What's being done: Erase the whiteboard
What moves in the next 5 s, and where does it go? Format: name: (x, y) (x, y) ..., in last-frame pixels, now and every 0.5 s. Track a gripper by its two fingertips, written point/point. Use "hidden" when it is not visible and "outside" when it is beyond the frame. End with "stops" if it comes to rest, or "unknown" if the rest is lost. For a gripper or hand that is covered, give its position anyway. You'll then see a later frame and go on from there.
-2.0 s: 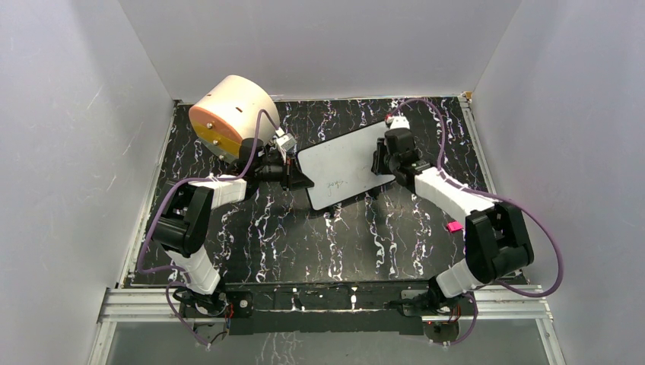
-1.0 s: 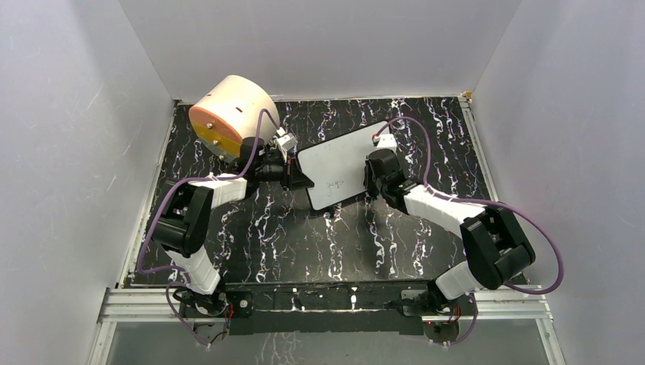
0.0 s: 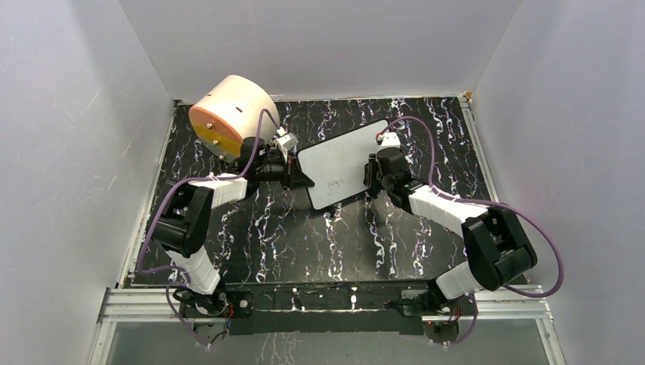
blue and black eraser: (370, 178) (361, 174) (371, 174) (373, 158) (370, 185) (376, 151) (365, 176) (370, 175) (366, 175) (369, 181) (363, 181)
robot's right gripper: (367, 175)/(371, 175) (359, 171)/(363, 170) (370, 175)/(373, 176) (371, 153)/(375, 153) (366, 186)/(370, 187) (374, 154)/(378, 155) (361, 178)/(365, 179) (380, 158)/(384, 159) (362, 177)/(365, 177) (370, 176)/(374, 177) (355, 180)/(359, 180)

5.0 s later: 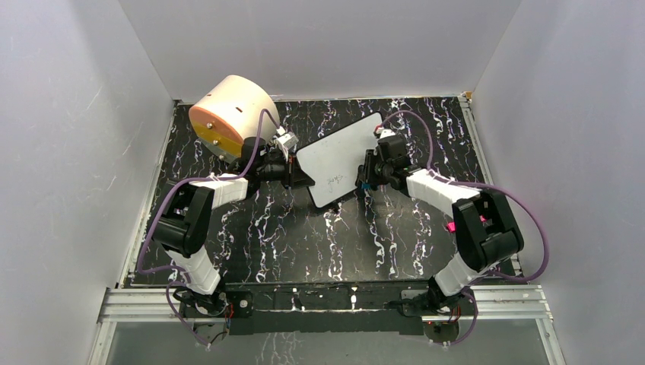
blue and black eraser: (363, 180) (361, 179) (364, 167) (347, 177) (350, 177) (351, 162) (338, 162) (331, 171) (333, 175) (331, 177) (327, 181)
robot's right gripper: (359, 177)/(363, 177) (363, 173)/(367, 173) (358, 165)/(362, 165) (342, 183)/(345, 181) (350, 175)/(354, 174) (348, 164)/(352, 163) (333, 165)/(336, 163) (329, 173)/(333, 171) (344, 170)/(348, 169) (321, 185)/(324, 182) (339, 171)/(342, 169)

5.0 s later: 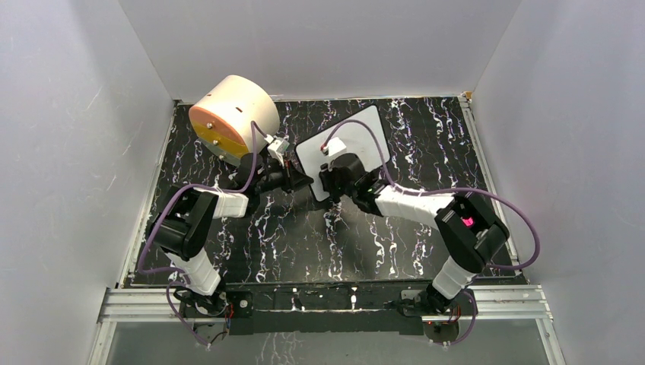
small black-framed whiteboard: (344, 152) (342, 151) (342, 151) (342, 151) (342, 151) (342, 151) (340, 150) stops
blue and black eraser: (326, 181) (333, 171) (335, 175) (337, 181) (337, 184) (341, 182) (326, 172) (335, 151) (327, 147) (323, 149) (332, 144)
robot's right gripper: (326, 181)/(329, 180) (337, 169)/(341, 168) (327, 177)/(331, 175) (333, 175)/(337, 173) (330, 182)/(334, 180) (341, 172)/(345, 171) (321, 170)/(325, 168) (336, 145)/(339, 144) (320, 150)/(323, 148) (323, 149)/(326, 146) (334, 140)/(338, 139)

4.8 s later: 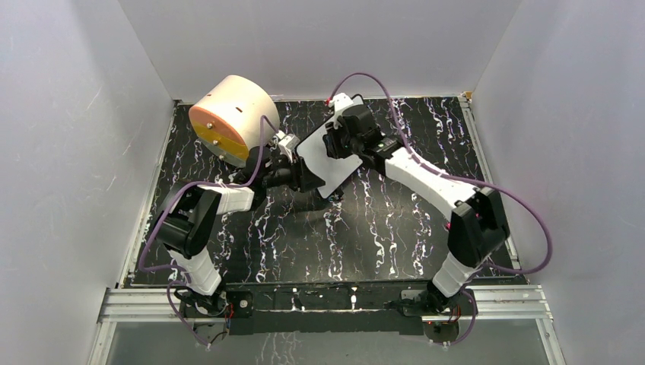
small black-framed whiteboard: (337, 146) (337, 147) (337, 149) (343, 155) stops
blue and black eraser: (331, 145) (335, 142) (336, 143) (328, 154) (331, 155) (349, 145) (337, 148) (322, 155) (312, 160) (309, 159) (318, 156)
robot's left gripper: (319, 178)/(325, 181) (314, 170)/(317, 171) (316, 167)/(316, 167) (320, 175)/(320, 175) stops
robot's right gripper: (329, 146)/(332, 144) (335, 142)/(338, 141) (335, 144)/(339, 142) (327, 154)/(331, 152) (324, 158)/(328, 156) (353, 140)/(357, 139) (320, 157)/(324, 155) (318, 160)/(321, 157) stops

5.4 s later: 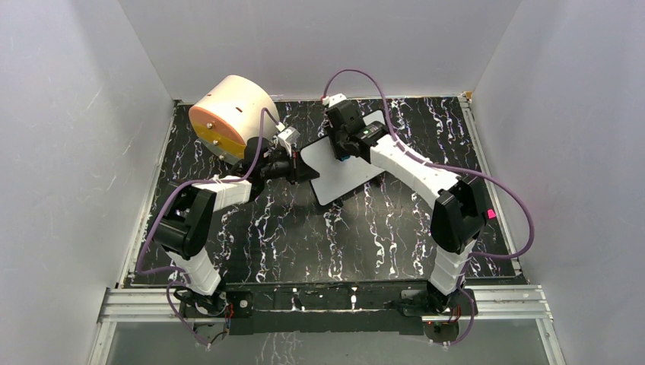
blue and black eraser: (341, 150) (308, 162) (347, 145) (374, 143) (374, 160) (360, 174) (359, 181) (369, 183) (348, 188) (343, 179) (345, 177)
robot's right gripper: (335, 150)/(339, 148) (310, 160)/(314, 157) (358, 138)/(362, 137) (371, 144)/(375, 144) (376, 169)/(380, 168) (354, 179)/(357, 178) (357, 182)/(360, 181) (364, 179)/(368, 179) (342, 190)/(345, 188) (343, 176)/(346, 175) (344, 180)/(347, 179)

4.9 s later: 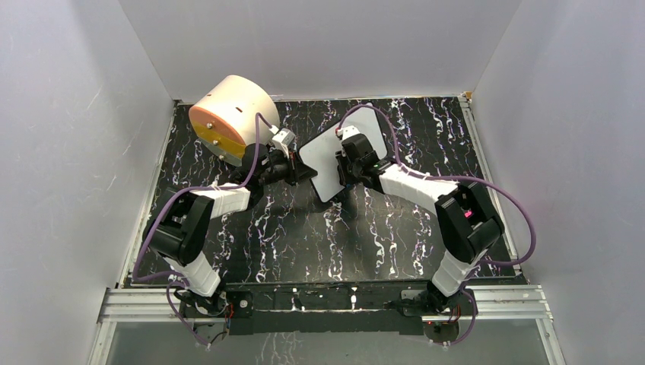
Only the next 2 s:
blue and black eraser: (344, 175) (351, 183) (368, 189) (393, 213) (394, 211)
robot's left gripper: (318, 172)/(318, 172) (318, 172)/(318, 172) (309, 169)/(320, 174) (268, 159)/(290, 160) (236, 172)/(264, 166)
robot's right gripper: (342, 177)/(345, 175) (348, 183)/(351, 181) (366, 184)/(370, 184) (393, 212)/(399, 213) (390, 201)/(413, 208)

